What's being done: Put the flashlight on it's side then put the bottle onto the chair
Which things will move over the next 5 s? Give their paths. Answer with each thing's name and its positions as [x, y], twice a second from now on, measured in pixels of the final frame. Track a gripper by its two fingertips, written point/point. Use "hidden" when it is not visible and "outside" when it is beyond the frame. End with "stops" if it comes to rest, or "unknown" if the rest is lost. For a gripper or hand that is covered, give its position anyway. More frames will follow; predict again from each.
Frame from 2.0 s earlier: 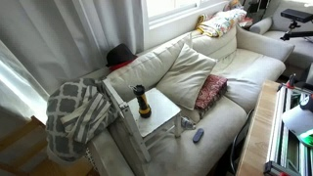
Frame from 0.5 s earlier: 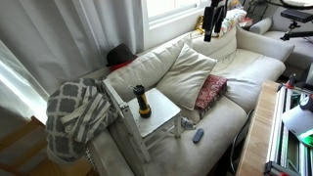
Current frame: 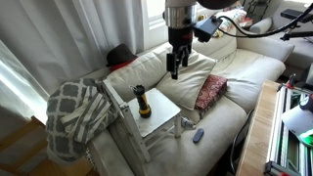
gripper: [184, 66]/[175, 78] [179, 71]/[171, 84] [167, 77]/[158, 89] [156, 87]/[147, 99] [155, 89]/[147, 101] [148, 93]/[141, 106] [147, 93]/[140, 105] [145, 94]/[137, 106] [145, 94]/[136, 105] [143, 98]/[138, 104] [143, 98]/[138, 104]

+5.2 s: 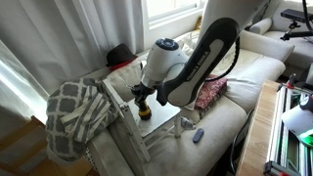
black and yellow flashlight: [141, 103] [144, 108] [149, 110] stops
gripper: [143, 100]/[138, 106] [148, 103]/[144, 109] [150, 105]/[145, 111] [146, 104]/[140, 109] [144, 106]/[138, 111] [144, 107]/[138, 111] [146, 108]/[139, 112] [148, 110]/[141, 114] [150, 105]/[136, 112] [156, 91]/[142, 98] [171, 80]/[156, 88]

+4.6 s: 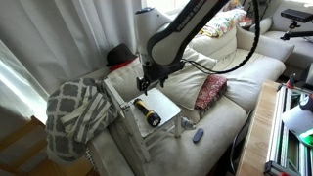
gripper: [161, 87]/[146, 95] [171, 80]/[157, 88] [174, 81]/[159, 89] [191, 86]/[180, 93] [197, 97]/[188, 104] [196, 96]/[187, 103] [196, 96]/[187, 103] [198, 104]/[190, 111] [195, 111]/[189, 118] [194, 111]/[188, 119] [197, 120]/[191, 128]

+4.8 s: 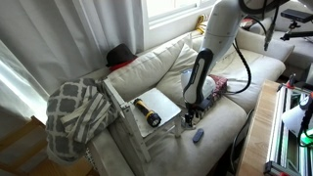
clear plastic water bottle: [184, 121] [184, 121] [184, 121] [184, 121] [185, 121] [186, 119] [190, 115] [190, 116] [189, 123] stops
gripper: [197, 118]/[191, 126] [196, 121]/[191, 130] [194, 122]/[190, 130] [191, 123]/[188, 129] [189, 123]/[187, 127] [191, 119]/[189, 123] [194, 111]/[193, 115] [198, 107]/[196, 112] [196, 108]/[195, 115] [199, 116]/[197, 125] [194, 117]/[192, 126]

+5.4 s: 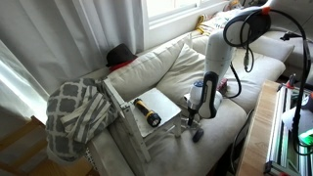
clear plastic water bottle: [188, 123] [188, 123] [188, 122] [193, 116] [198, 108] [199, 107] [192, 98] [185, 87] [181, 87] [177, 88] [173, 89]
gripper: [191, 116]/[189, 125] [189, 119]/[188, 128] [188, 121]/[187, 127] [192, 116]/[192, 121] [201, 105]/[201, 111] [201, 104]/[202, 110] [195, 92]/[198, 97] [191, 78]/[196, 83] [185, 78]/[192, 82] [176, 79]/[183, 81] [169, 84]/[177, 85]

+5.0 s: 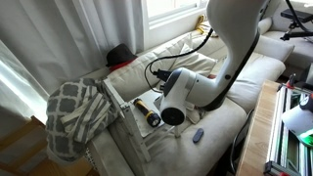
clear plastic water bottle: [173, 89] [170, 90] [168, 93] [165, 96] stops
gripper: [169, 84]/[177, 85] [165, 87]/[173, 87] [162, 91]/[169, 90] [158, 94]/[168, 91] [155, 98]/[170, 94] [153, 104]/[168, 101] [154, 107]/[170, 103] [156, 109]/[172, 106] [153, 101]/[170, 101] [158, 95]/[177, 99] [158, 80]/[175, 91]

